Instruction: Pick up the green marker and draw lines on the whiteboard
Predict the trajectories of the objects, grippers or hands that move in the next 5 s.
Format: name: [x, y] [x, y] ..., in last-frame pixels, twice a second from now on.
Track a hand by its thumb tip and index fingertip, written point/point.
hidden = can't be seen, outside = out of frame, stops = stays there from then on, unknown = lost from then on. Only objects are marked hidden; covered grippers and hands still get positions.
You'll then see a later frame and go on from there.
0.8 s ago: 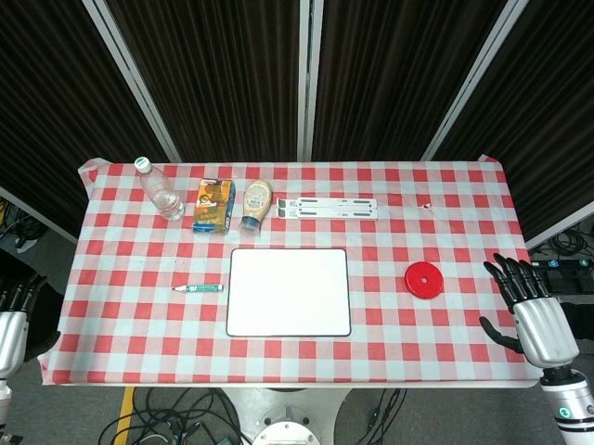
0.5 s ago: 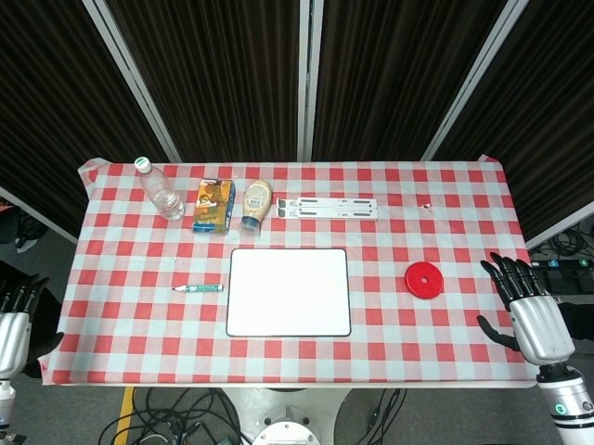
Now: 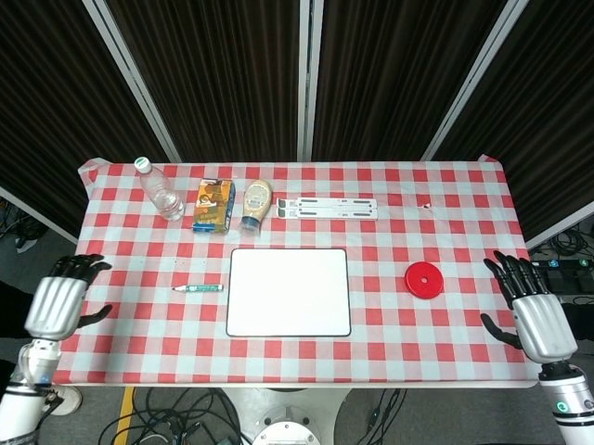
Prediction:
green marker: [199, 288] [199, 288] [199, 288] [199, 288] [199, 288] [200, 283] [203, 273] [215, 272] [248, 281] [255, 283] [270, 283]
left robot hand: [110, 307]/[111, 266] [169, 294]/[177, 265] [201, 292]/[207, 275] [207, 292]/[211, 280] [208, 291]/[211, 281] [209, 287]/[213, 277] [213, 276]/[214, 267] [226, 274]/[226, 264] [258, 283]/[260, 273] [264, 286]/[267, 276] [279, 286]/[281, 276]
right robot hand: [483, 315]/[485, 260] [493, 317]/[498, 260] [495, 319]/[500, 262] [495, 321]/[501, 263] [496, 321]/[502, 263] [497, 321]/[503, 263] [499, 323]/[506, 265] [498, 324]/[505, 266] [498, 325]/[505, 268] [501, 327]/[507, 269] [506, 328]/[514, 270]

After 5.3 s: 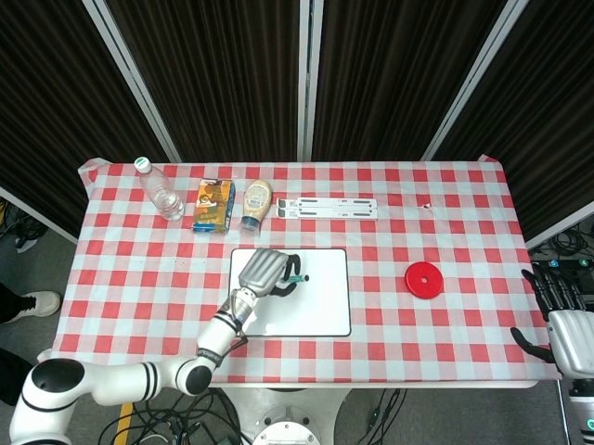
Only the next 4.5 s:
green marker: [286, 280] [261, 286] [276, 290] [275, 292] [262, 295] [274, 299] [295, 300] [240, 277] [194, 269] [194, 274]
left robot hand: [295, 284]/[297, 273] [270, 290]/[272, 280] [284, 294]/[286, 284] [283, 297]/[285, 287] [269, 300]/[271, 290] [280, 305]/[283, 295] [302, 306]/[305, 296] [249, 284]/[255, 267] [206, 277]/[213, 256] [203, 281]/[213, 252]

